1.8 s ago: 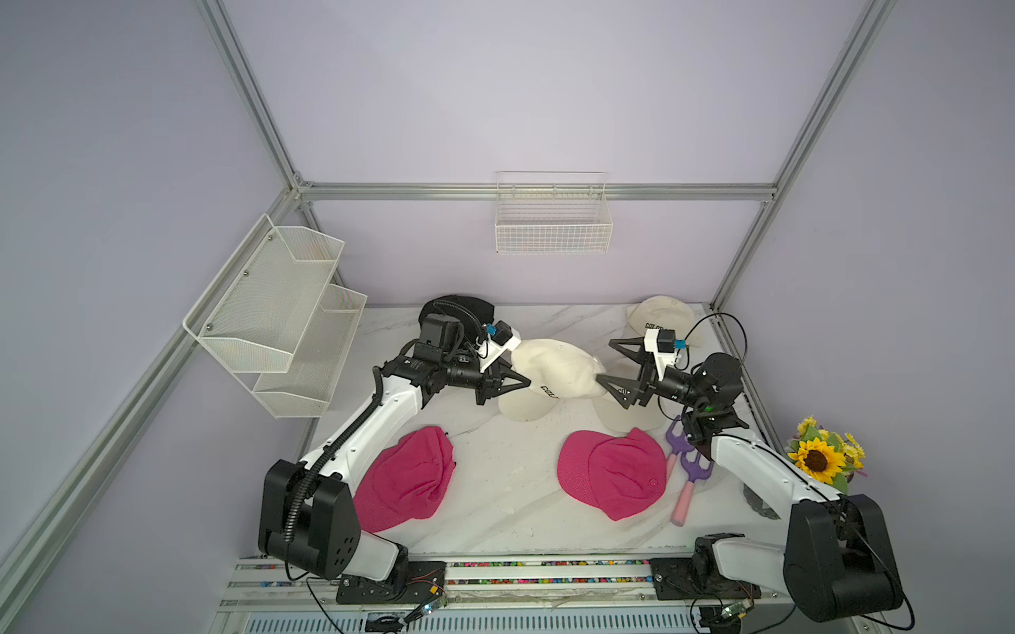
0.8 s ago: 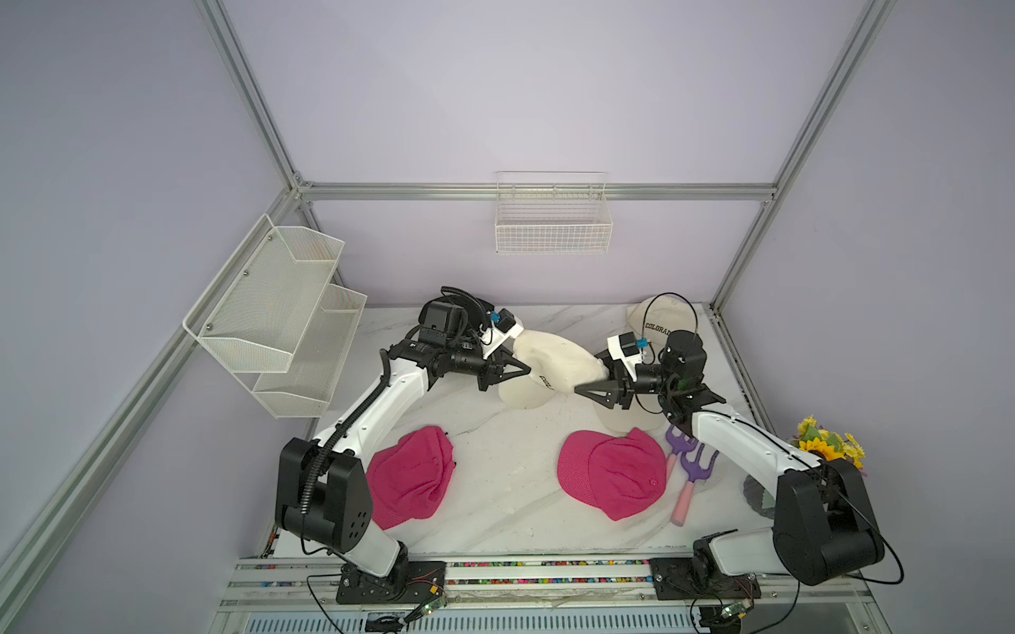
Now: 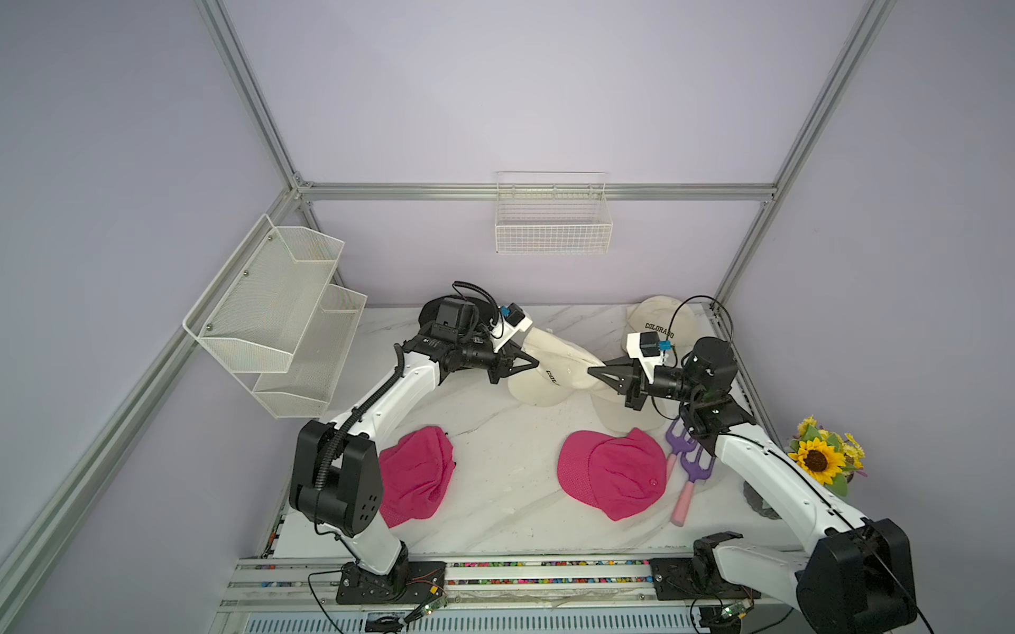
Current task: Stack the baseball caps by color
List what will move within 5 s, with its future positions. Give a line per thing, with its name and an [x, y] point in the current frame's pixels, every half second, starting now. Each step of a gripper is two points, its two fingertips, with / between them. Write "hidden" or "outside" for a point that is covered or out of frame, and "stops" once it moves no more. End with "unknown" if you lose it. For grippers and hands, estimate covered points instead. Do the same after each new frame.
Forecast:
cream Colorado cap: [552, 366] [544, 363] [549, 361] [532, 363] [529, 372] [530, 386] [529, 391] [528, 380] stops
robot's left gripper: [534, 360]/[535, 362] [510, 368]/[524, 382] [457, 347]/[491, 346] [440, 376]/[471, 361] [444, 380]/[474, 365] [445, 381]/[475, 366] [462, 399]/[490, 384] [475, 396]/[502, 383] [483, 388]/[511, 378] [486, 395]/[515, 387] [487, 385]/[517, 381]
robot's right gripper: [590, 369]/[590, 367] [564, 341]/[565, 339] [548, 349]/[549, 347] [538, 361]/[538, 360] [534, 358]/[534, 356] [528, 372]/[528, 370] [527, 355]/[528, 352] [526, 338]/[550, 316] [560, 341]/[587, 343] [552, 365]/[574, 372] [546, 363]/[569, 369]

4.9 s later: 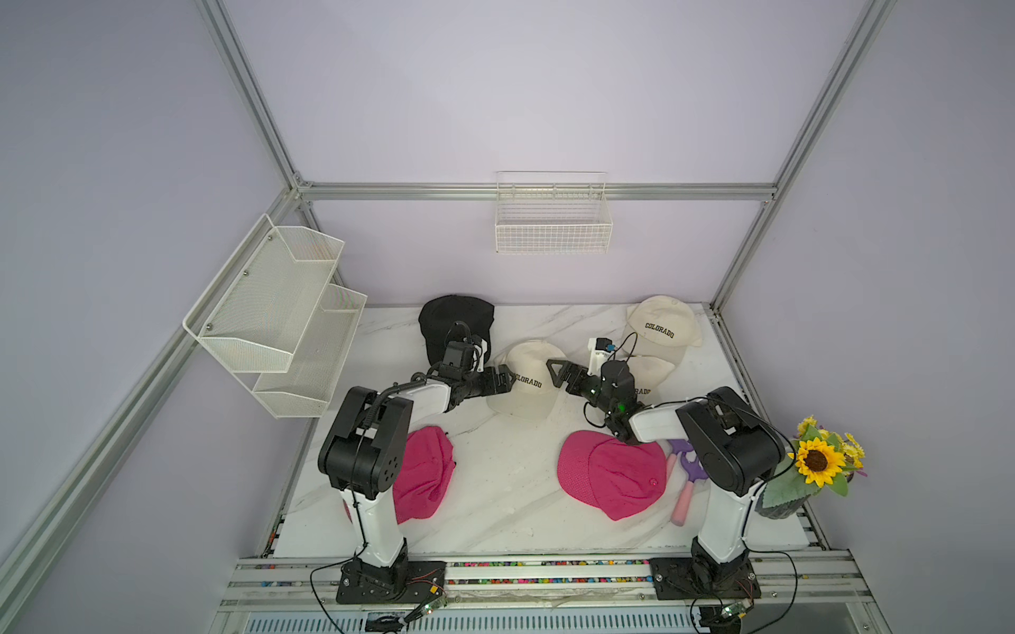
cream Colorado cap: [633, 390] [634, 390] [634, 390] [633, 391] [629, 393] [627, 394] [627, 392] [622, 372] [616, 351] [612, 352] [606, 356]
robot's left gripper: [485, 384]/[515, 379] [499, 391]/[528, 388] [497, 396]/[526, 390] [496, 394]/[526, 388] [499, 387]/[528, 384] [494, 392]/[524, 389] [491, 387]/[522, 384] [512, 373]/[539, 372] [575, 376]/[601, 382] [597, 373]/[599, 373] [578, 374]/[579, 375]
robot's right gripper: [548, 363]/[570, 369] [533, 365]/[556, 369] [529, 351]/[554, 356] [539, 353]/[567, 360] [602, 338]/[632, 350] [642, 366]/[674, 383] [647, 375]/[648, 375] [659, 329]/[660, 330] [642, 345]/[642, 346] [642, 342]/[641, 356] [659, 335]/[679, 346]

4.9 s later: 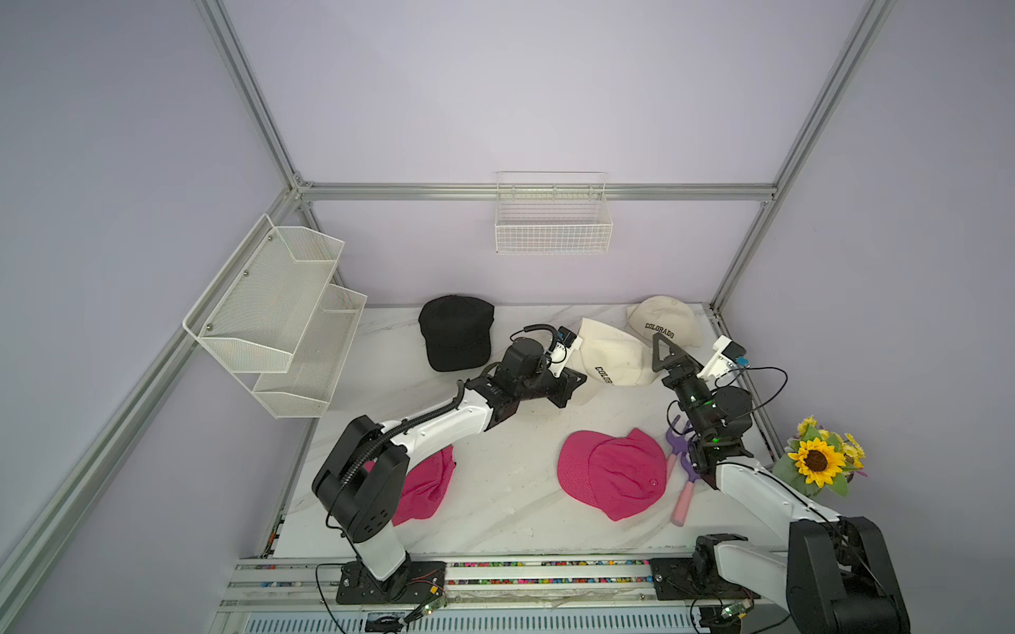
cream Colorado cap: [609, 357] [593, 354] [595, 347] [599, 347] [601, 340] [597, 338] [597, 338] [595, 341] [591, 346] [585, 348] [572, 351]
robot's left gripper: [584, 377]/[585, 378] [561, 373]/[562, 374] [566, 360]/[566, 361] [559, 358]/[559, 359] [563, 350]/[564, 351] [559, 347]/[560, 348] [560, 351]/[561, 352] [559, 353]/[559, 355] [555, 353]/[556, 354] [553, 351]/[554, 353] [547, 349]/[552, 357]
robot's right gripper: [658, 335]/[673, 346] [677, 337]/[707, 346] [645, 349]/[675, 336] [628, 373]/[650, 346] [595, 385]/[607, 351] [595, 375]/[614, 346] [587, 372]/[608, 343] [586, 373]/[610, 342] [590, 384]/[596, 367] [593, 378]/[594, 375] [593, 371]/[593, 369]

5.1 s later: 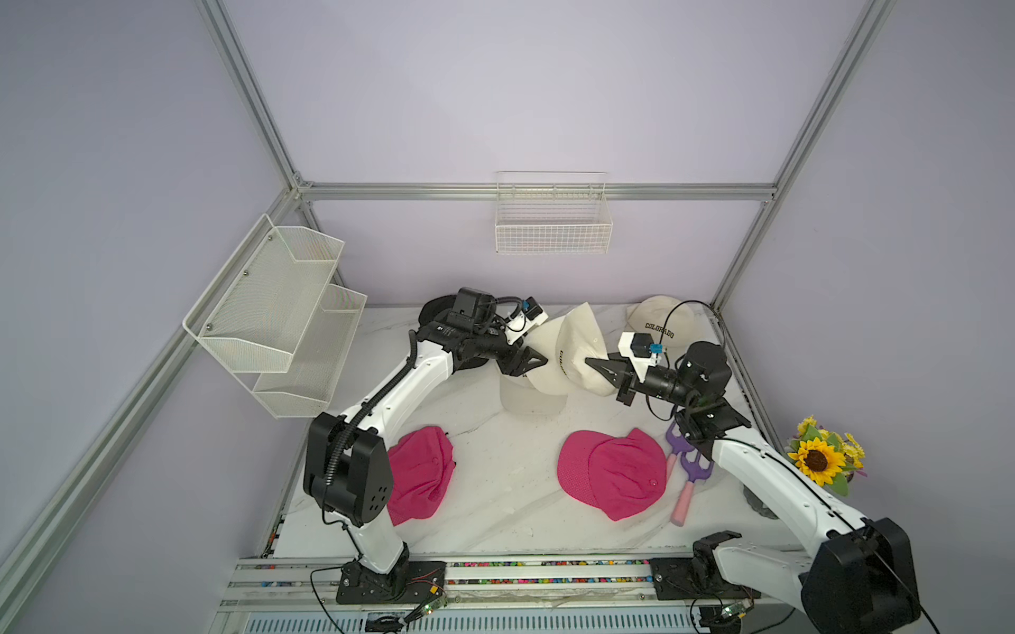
cream Colorado cap: [569, 352] [546, 346] [537, 347] [532, 367] [530, 380] [532, 380] [533, 379] [531, 385] [533, 393] [539, 395] [546, 385]
robot's left gripper: [537, 343]/[547, 361] [519, 329]/[536, 368] [505, 324]/[521, 370] [522, 318]/[527, 368] [533, 358]/[528, 384] [530, 366]/[526, 383] [526, 371]/[524, 377] [531, 369]/[531, 370] [530, 372]/[530, 374] [528, 369]/[528, 372] [531, 356]/[531, 358]
robot's right gripper: [586, 361]/[587, 358] [559, 343]/[560, 340] [557, 347]/[558, 345] [529, 374]/[530, 371] [528, 379]/[528, 377] [530, 379]/[530, 376] [535, 379]/[535, 377] [546, 388]/[551, 364] [583, 392]/[588, 363] [586, 391]/[588, 369] [593, 365]/[593, 363]

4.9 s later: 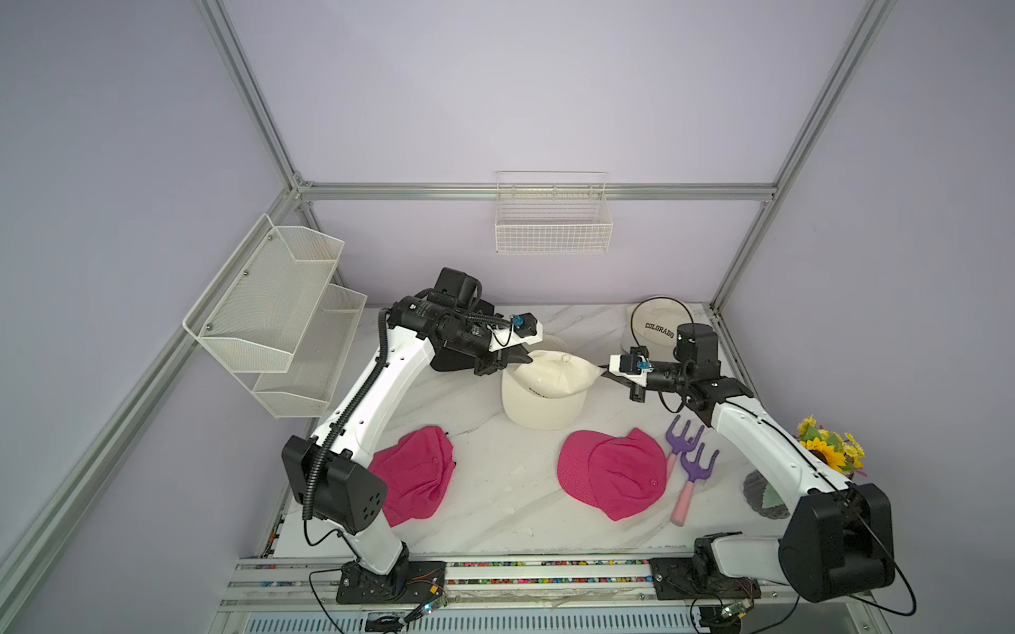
cream Colorado cap: [547, 388] [543, 379] [539, 381] [535, 381] [534, 379] [534, 379] [534, 374] [533, 365] [527, 367] stops
robot's left gripper: [531, 358]/[531, 360] [528, 351]/[528, 352] [524, 352]/[524, 353] [517, 354]/[518, 355] [518, 352]/[518, 353] [518, 352]/[518, 353] [518, 352]/[519, 353] [526, 334]/[527, 336] [518, 343]/[519, 344] [501, 323]/[522, 346] [512, 309]/[541, 315]
robot's right gripper: [594, 372]/[594, 370] [583, 369]/[583, 368] [581, 363]/[582, 358] [564, 364]/[580, 344] [542, 427]/[546, 404] [541, 430]/[542, 409] [540, 408]/[541, 407] [542, 398]/[542, 396] [534, 404]/[534, 402] stops

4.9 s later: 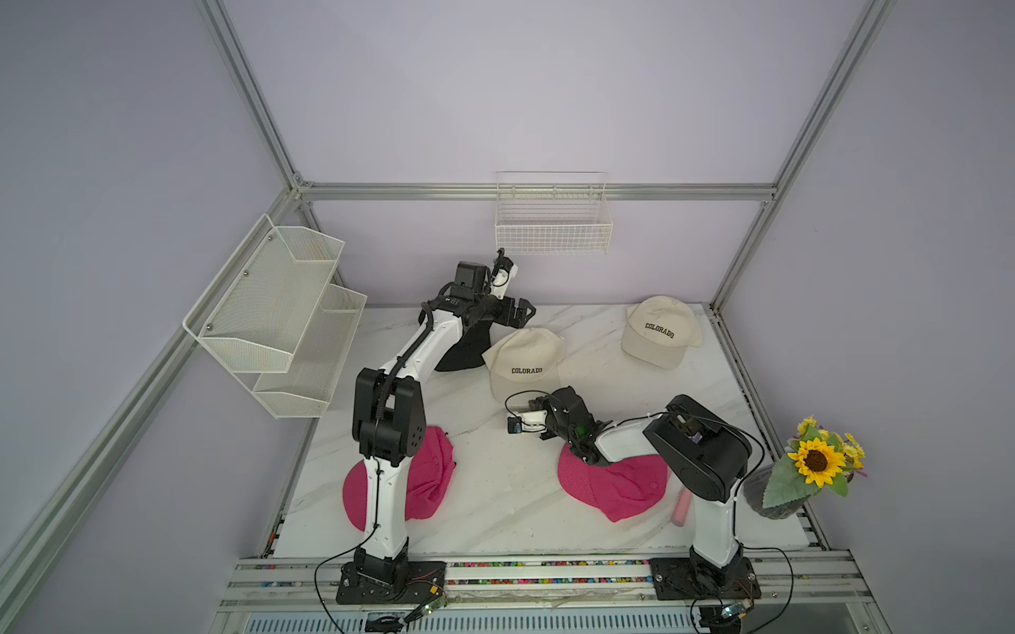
robot's left gripper: [507, 302]/[536, 311] [522, 346]/[549, 347] [533, 341]/[560, 342] [525, 312]/[556, 316] [513, 311]/[546, 314] [490, 320]/[525, 322] [468, 348]/[504, 345] [463, 352]/[498, 347] [463, 356]/[498, 350] [463, 357]/[497, 351] [484, 351]/[514, 342]
robot's right gripper: [531, 406]/[531, 404] [530, 406]/[531, 404] [537, 405]/[537, 403] [542, 414]/[552, 383] [591, 351]/[628, 337] [621, 318]/[646, 335] [633, 323]/[631, 347] [649, 346]/[640, 369] [663, 339]/[653, 359] [660, 350]/[659, 352] [677, 326]/[676, 327]

